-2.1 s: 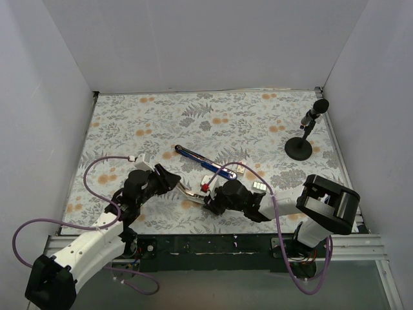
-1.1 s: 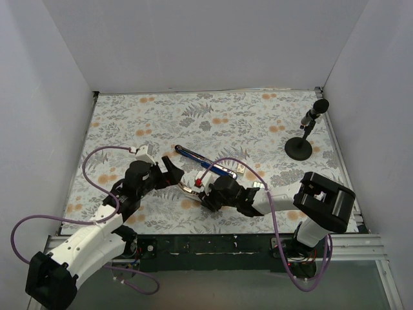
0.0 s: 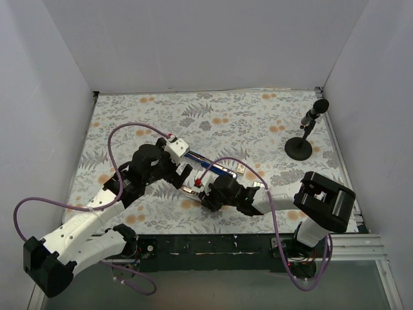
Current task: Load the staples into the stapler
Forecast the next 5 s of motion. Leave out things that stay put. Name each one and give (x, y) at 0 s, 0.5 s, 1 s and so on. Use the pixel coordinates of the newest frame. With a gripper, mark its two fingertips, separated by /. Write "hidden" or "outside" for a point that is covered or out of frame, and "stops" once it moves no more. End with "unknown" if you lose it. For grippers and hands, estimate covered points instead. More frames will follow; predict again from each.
robot's left gripper: (172, 155)/(190, 173) (158, 165)/(181, 169) (163, 172)/(184, 173) (156, 159)/(179, 159) (145, 153)/(168, 154) (141, 154)/(165, 156) stops
robot's right gripper: (202, 203)/(205, 197) (202, 204)/(205, 198) (201, 206)/(205, 197) (209, 210)/(216, 197) (234, 176)/(251, 169) (261, 180)/(268, 180) (262, 183)/(268, 183) stops

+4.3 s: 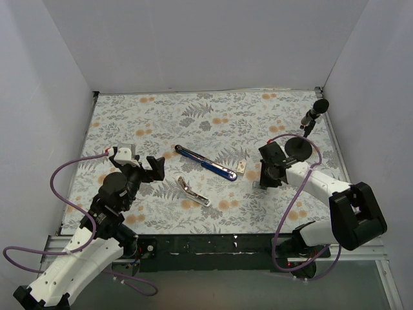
robot's right gripper: (262, 185)/(266, 185) (262, 184)/(266, 184) (260, 184)/(265, 184) (262, 184)/(264, 184) (264, 182)/(266, 182) (236, 187)/(237, 186) (227, 202)/(229, 201) (226, 204)/(230, 200) (228, 204)/(232, 200) (229, 206)/(232, 202) (230, 202)/(231, 201)

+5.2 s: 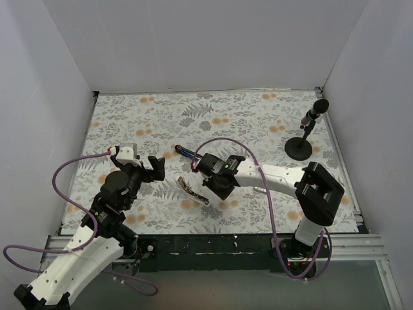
robot's left gripper: (139, 155)/(164, 157) (139, 155)/(163, 157) (138, 155)/(163, 157) (138, 155)/(163, 157) (138, 155)/(163, 157) (138, 155)/(163, 157) (138, 155)/(163, 157) (138, 155)/(163, 157) (139, 155)/(163, 157) (152, 160)/(175, 162) (161, 165)/(183, 167)
robot's right gripper: (222, 197)/(223, 196) (206, 192)/(207, 191) (200, 193)/(201, 191) (200, 197)/(201, 195) (201, 198)/(202, 196) (202, 198)/(203, 197) (201, 199)/(203, 197) (201, 200)/(203, 196) (201, 202)/(205, 195) (211, 209)/(215, 200) (210, 210)/(213, 199)

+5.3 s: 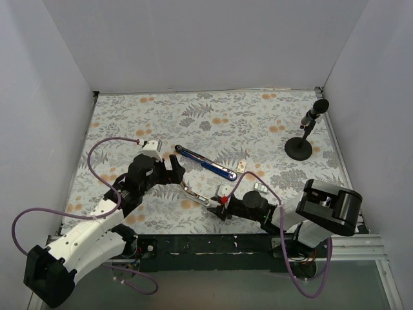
robot's left gripper: (163, 168)/(184, 169) (164, 171)/(186, 171) (166, 172)/(187, 173) (168, 173)/(188, 174) (172, 178)/(191, 177) (168, 177)/(185, 174) (170, 177)/(179, 176) (170, 177)/(177, 177) (176, 178)/(181, 178) (194, 187)/(197, 187) (187, 179)/(194, 178)
robot's right gripper: (207, 208)/(210, 198) (208, 207)/(210, 199) (205, 205)/(208, 198) (205, 200)/(206, 198) (204, 199)/(205, 197) (203, 199)/(204, 196) (203, 198)/(204, 196) (203, 198)/(204, 196) (203, 198)/(204, 196) (202, 197)/(203, 195) (202, 198)/(206, 190)

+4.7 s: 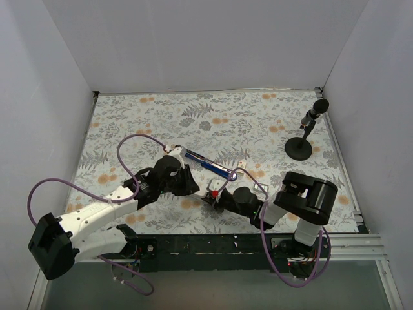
small white stapler: (197, 194) (197, 193) (197, 193) (197, 193) (197, 193) (197, 193) hidden hidden hidden (152, 170) (152, 170)
robot's left gripper: (195, 188)/(199, 188) (174, 169)/(186, 168) (160, 164)/(180, 166) (159, 163)/(179, 166) (158, 162)/(179, 165) (147, 156)/(168, 158) (145, 156)/(166, 157) (138, 156)/(159, 156) stops
robot's right gripper: (202, 196)/(203, 194) (203, 198)/(208, 189) (201, 192)/(205, 186) (203, 194)/(207, 189) (193, 185)/(199, 177) (198, 198)/(203, 190) (189, 192)/(192, 187) (156, 177)/(159, 171) (174, 169)/(180, 158) (211, 163)/(218, 154) (210, 166)/(213, 162)

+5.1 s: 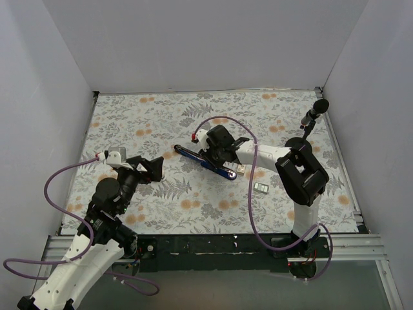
long blue stapler: (205, 162) (203, 177) (198, 193) (194, 194) (189, 194) (190, 196) stops
robot's right gripper: (209, 166)/(212, 162) (207, 183)/(209, 180) (204, 197)/(206, 193) (198, 196)/(199, 193) (195, 197)/(196, 193) (196, 200)/(198, 196) (197, 205)/(202, 195) (222, 172)/(242, 164) (260, 181)/(269, 182) (260, 183)/(265, 184) (258, 184)/(263, 185)

